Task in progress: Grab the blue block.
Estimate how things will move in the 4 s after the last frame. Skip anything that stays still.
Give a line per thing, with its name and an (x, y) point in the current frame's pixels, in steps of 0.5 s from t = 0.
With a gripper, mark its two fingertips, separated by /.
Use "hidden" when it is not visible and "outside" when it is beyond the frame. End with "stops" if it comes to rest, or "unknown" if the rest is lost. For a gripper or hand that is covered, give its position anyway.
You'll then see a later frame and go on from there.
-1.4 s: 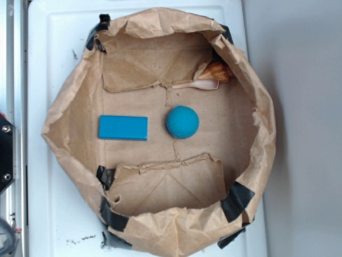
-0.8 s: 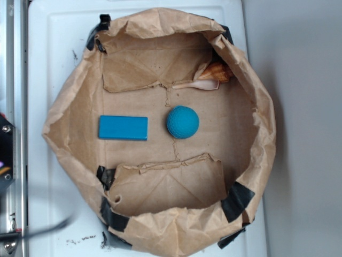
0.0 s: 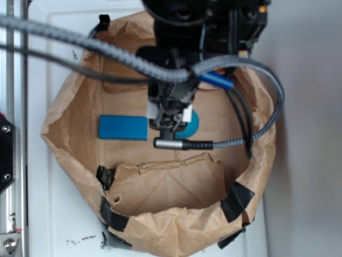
black robot gripper: (169, 116)/(174, 80) (148, 129)/(152, 94) (137, 138)/(141, 104) (126, 134)/(131, 101) (115, 137)/(120, 103) (109, 142)/(113, 108) (105, 161)/(111, 125) (108, 161)/(113, 127) (105, 160)/(111, 125)

